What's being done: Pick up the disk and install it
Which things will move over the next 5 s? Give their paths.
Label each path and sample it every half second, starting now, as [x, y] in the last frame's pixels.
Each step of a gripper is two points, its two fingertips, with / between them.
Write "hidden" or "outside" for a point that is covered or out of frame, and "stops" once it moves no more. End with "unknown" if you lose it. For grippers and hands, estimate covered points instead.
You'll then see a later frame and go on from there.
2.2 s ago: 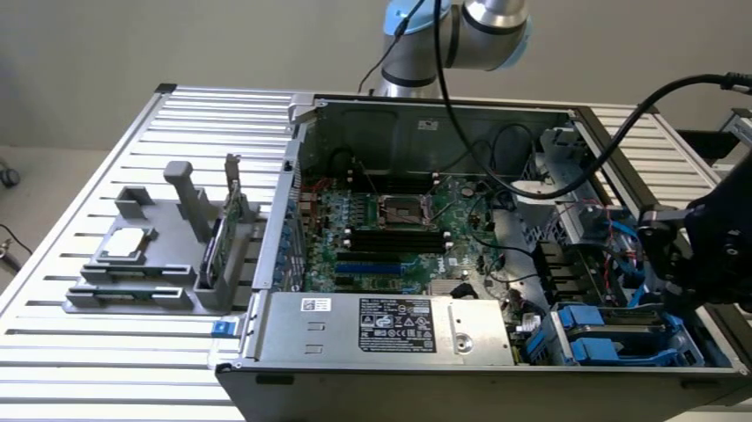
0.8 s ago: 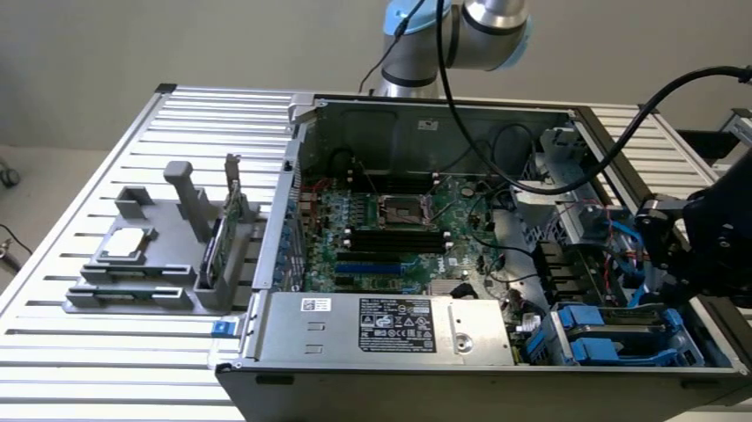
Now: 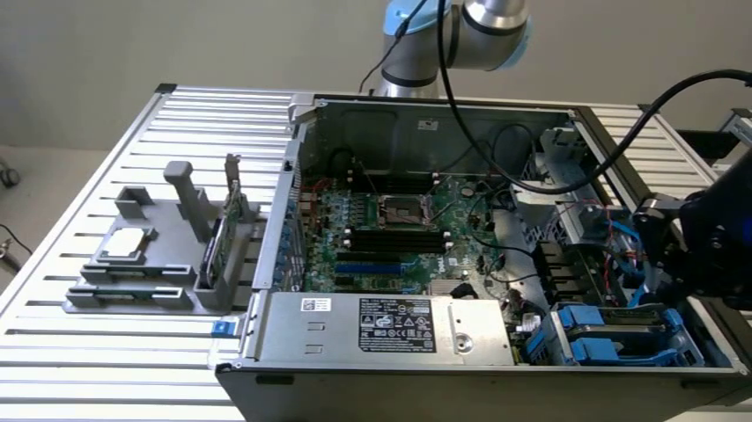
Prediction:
gripper: [663, 302]/[663, 301] [662, 307]/[661, 306] [660, 310]/[659, 310] [658, 309]/[657, 309] [659, 308]/[658, 307] [659, 307]/[658, 307] [660, 310]/[660, 310] [666, 317]/[658, 311] [674, 325]/[652, 309] stops

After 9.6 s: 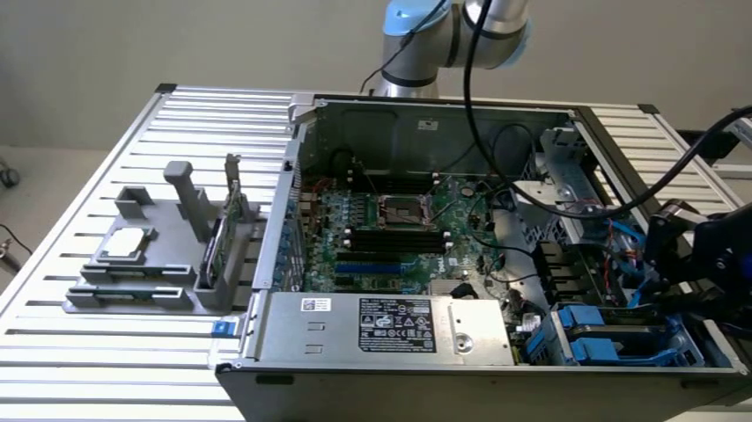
gripper: [664, 313]/[646, 296] [662, 310]/[648, 297] [655, 306]/[648, 300] [650, 305]/[644, 298] [645, 302]/[639, 295] [636, 301]/[629, 294] [631, 301]/[625, 294] [631, 301]/[625, 294] [631, 303]/[625, 296] stops

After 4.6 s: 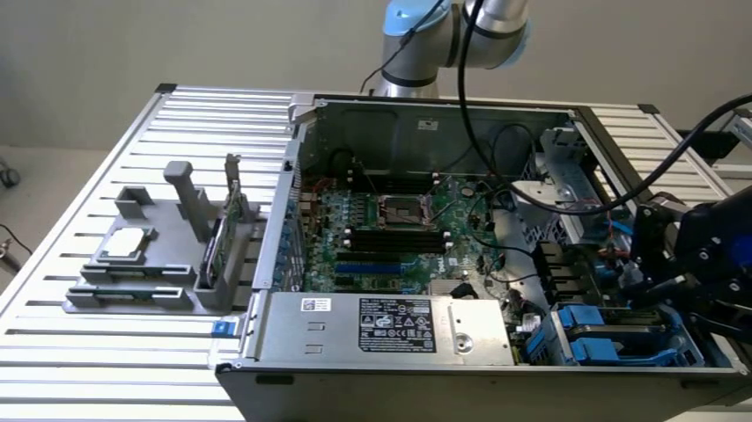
gripper: [633, 307]/[627, 300] [637, 306]/[631, 298] [641, 305]/[635, 297] [644, 306]/[638, 299] [646, 309]/[641, 301] [648, 312]/[643, 304] [646, 316]/[640, 308] [643, 318]/[638, 310] stops

